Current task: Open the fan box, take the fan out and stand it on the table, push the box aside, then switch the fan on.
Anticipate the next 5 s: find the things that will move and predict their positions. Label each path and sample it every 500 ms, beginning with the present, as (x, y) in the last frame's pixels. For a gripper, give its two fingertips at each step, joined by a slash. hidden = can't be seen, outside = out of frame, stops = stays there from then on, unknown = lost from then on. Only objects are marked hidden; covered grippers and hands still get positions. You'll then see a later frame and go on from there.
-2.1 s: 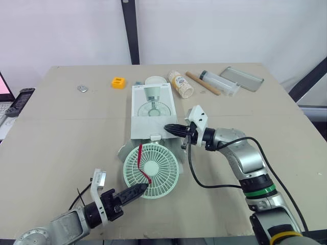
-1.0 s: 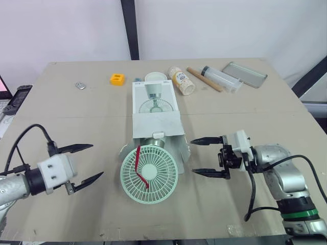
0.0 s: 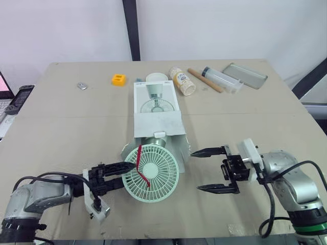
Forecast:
mint green desk fan: (151, 164) (155, 163) (159, 160) (156, 139) (138, 129) (115, 122) (93, 115) (61, 125) (59, 121) stops
left gripper: (136, 165)/(133, 181) (147, 162)/(142, 174) (147, 159)/(142, 170) (141, 132)/(143, 149) (119, 125)/(128, 139) (93, 125)/(109, 133) (68, 124)/(89, 127) (39, 134)/(58, 134) (36, 129)/(55, 128) (32, 127)/(61, 130) (37, 131)/(66, 135)
right gripper: (190, 155)/(197, 187) (189, 155)/(195, 187) (189, 156)/(194, 187) (190, 148)/(193, 177) (186, 143)/(187, 170) (181, 139)/(181, 166) (176, 135)/(175, 161) (173, 137)/(173, 163) stops

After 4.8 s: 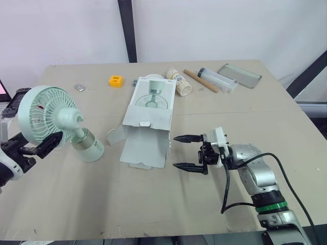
white cardboard fan box: (150, 115) (150, 115) (150, 115) (150, 115) (150, 115) (151, 115) (153, 116) (159, 120) (202, 122) (262, 121) (262, 122)
left gripper: (33, 128)/(63, 132) (44, 136)/(71, 140) (56, 148)/(79, 151) (87, 166)/(106, 176) (114, 161)/(129, 180) (123, 157)/(137, 178) (128, 155)/(141, 175) (131, 155)/(144, 176) (138, 156)/(151, 177) (145, 157)/(156, 179) (145, 154)/(157, 175)
right gripper: (173, 139)/(173, 164) (174, 140)/(173, 165) (174, 141)/(174, 167) (173, 142)/(169, 166) (173, 135)/(160, 150) (173, 130)/(165, 138) (176, 127)/(173, 128) (190, 125)/(187, 126) (238, 128)/(235, 130) (284, 138)/(282, 139) (255, 131)/(248, 139)

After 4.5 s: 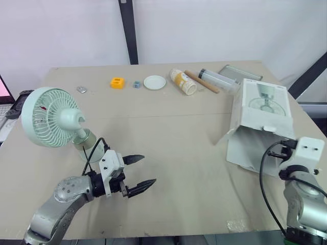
left gripper: (145, 157)/(156, 179) (145, 154)/(157, 175) (145, 151)/(157, 171) (145, 148)/(157, 167) (119, 147)/(137, 158) (76, 149)/(99, 152) (36, 147)/(65, 145) (37, 138)/(68, 135) (37, 134)/(70, 132) (38, 134)/(68, 132) (43, 134)/(65, 132)
right gripper: (284, 138)/(282, 139) (255, 131)/(248, 139) (226, 124)/(215, 138) (197, 116)/(182, 138) (182, 131)/(177, 155) (178, 132)/(175, 156) (177, 130)/(172, 153) (174, 130)/(169, 154) stops

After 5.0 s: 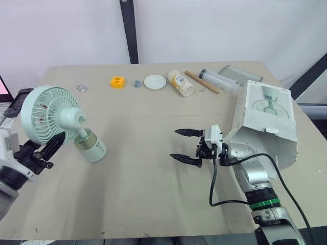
mint green desk fan: (62, 122) (92, 118) (122, 113) (146, 109) stops
left gripper: (43, 134)/(65, 132) (73, 127)/(94, 126) (103, 119)/(122, 121) (128, 113)/(145, 116) stops
right gripper: (174, 131)/(170, 155) (170, 126)/(164, 145) (165, 122)/(158, 136) (161, 118)/(153, 128) (159, 118)/(152, 125) (157, 117)/(151, 123) stops

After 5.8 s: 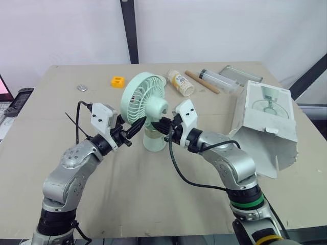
mint green desk fan: (147, 110) (146, 110) (153, 114) (155, 138) (157, 162) stops
left gripper: (128, 113)/(146, 117) (130, 121)/(151, 133) (118, 135)/(132, 153) (123, 145)/(134, 163) (127, 155)/(136, 173) (137, 166)/(141, 175) (145, 174)/(145, 176) (147, 175)/(147, 177) (148, 174)/(148, 176) stops
right gripper: (156, 119)/(151, 123) (155, 119)/(150, 124) (162, 123)/(158, 129) (163, 142)/(161, 150) (164, 160)/(165, 171) stops

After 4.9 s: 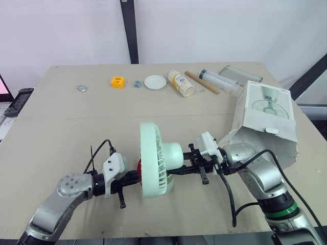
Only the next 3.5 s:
mint green desk fan: (159, 162) (159, 162) (160, 151) (162, 133) (163, 115) stops
left gripper: (150, 173)/(151, 175) (150, 173)/(150, 175) (146, 172)/(147, 174) (141, 171)/(142, 172) (135, 169)/(136, 170) (137, 169)/(137, 171) (135, 166)/(138, 169) (124, 153)/(136, 164)
right gripper: (166, 161)/(167, 172) (166, 161)/(167, 172) (167, 152)/(167, 162) (167, 136)/(167, 145) (168, 121)/(167, 129) (167, 116)/(166, 131) (169, 119)/(168, 140) (181, 137)/(176, 158)

